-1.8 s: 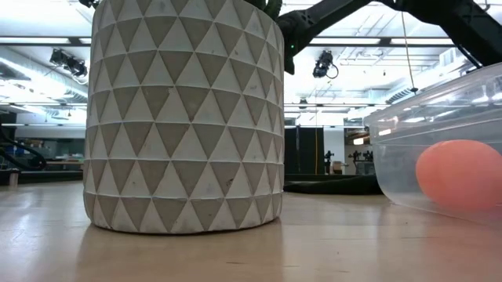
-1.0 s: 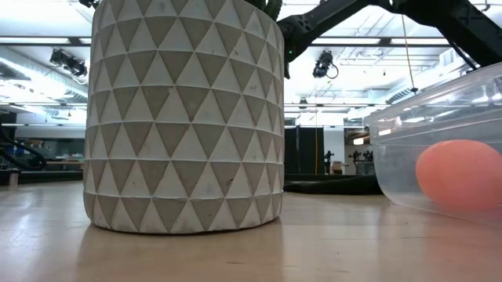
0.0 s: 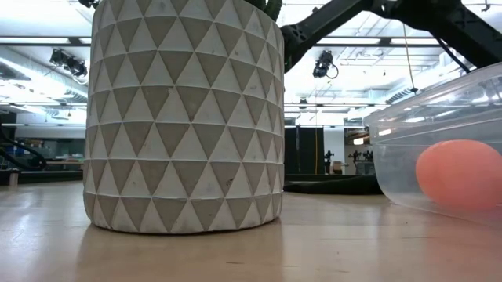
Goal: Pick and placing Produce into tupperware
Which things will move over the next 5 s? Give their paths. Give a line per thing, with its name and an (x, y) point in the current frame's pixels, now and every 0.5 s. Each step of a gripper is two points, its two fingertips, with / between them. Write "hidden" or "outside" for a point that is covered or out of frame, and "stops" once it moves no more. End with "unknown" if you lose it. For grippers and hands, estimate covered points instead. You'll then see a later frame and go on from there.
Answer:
robot's right gripper: (199, 164)/(212, 170) (199, 163)/(212, 170) (199, 166)/(212, 172) (198, 165)/(209, 170) (196, 167)/(207, 173) (197, 172)/(206, 177) (200, 174)/(201, 174) (199, 157)/(199, 157) (229, 112)/(230, 112) (324, 76)/(324, 76) (398, 97)/(398, 97)

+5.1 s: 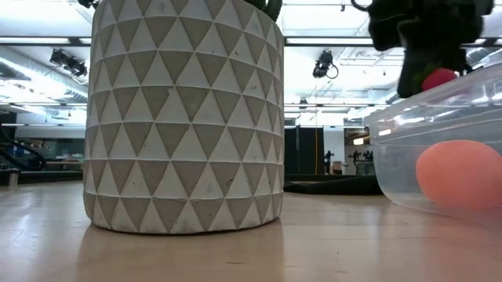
red strawberry: (439, 85) (437, 95) (436, 117) (434, 148) (419, 175) (417, 181) stops
robot's right gripper: (401, 94)/(401, 94) (397, 92)/(397, 92) (397, 119)/(397, 119) (402, 132)/(401, 134) (410, 90)/(406, 99) (300, 78)/(304, 91) (259, 108)/(265, 125) (257, 144)/(254, 151) (264, 165)/(258, 172) (254, 172)/(249, 178) (255, 177)/(251, 183)

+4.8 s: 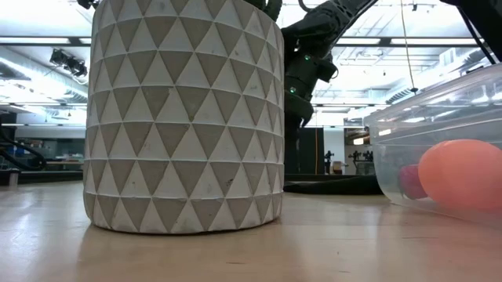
pale orange peach: hidden hidden hidden (361, 41) (445, 51) (442, 99) (430, 125) (428, 130) (427, 135) (425, 146) (423, 158)
robot's right gripper: (255, 177)/(251, 183) (256, 176)/(251, 182) (279, 121)/(273, 132) (364, 21)/(341, 51) (486, 32)/(427, 70) (484, 107)/(436, 127) (455, 129)/(414, 141) (448, 134)/(407, 143) (462, 131)/(412, 143) (448, 74)/(400, 96) (341, 79)/(330, 93)

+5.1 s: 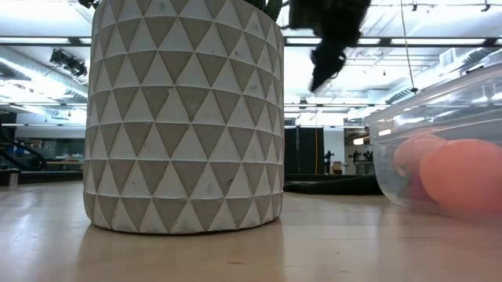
robot's left gripper: (155, 6)/outside (156, 5)/outside (158, 8)/(160, 4) (160, 12)/(162, 8) (160, 12)/(162, 9) (160, 12)/(162, 9) (160, 12)/(162, 9) (163, 5)/(164, 4) outside outside outside
robot's right gripper: (320, 76)/(315, 91) (330, 37)/(331, 43) (356, 12)/(356, 12) (383, 12)/(383, 12) (401, 1)/(401, 1) (393, 26)/(393, 26) (391, 39)/(391, 39) (391, 62)/(391, 62) stops

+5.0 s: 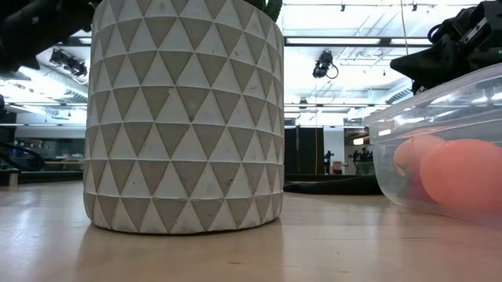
robot's left gripper: outside (138, 19)/(137, 18) (144, 32)/(144, 32) (136, 19)/(136, 19) (137, 43)/(137, 43) (131, 44)/(131, 44) (132, 49)/(132, 49) (130, 48)/(130, 48) (132, 57)/(130, 54) stops

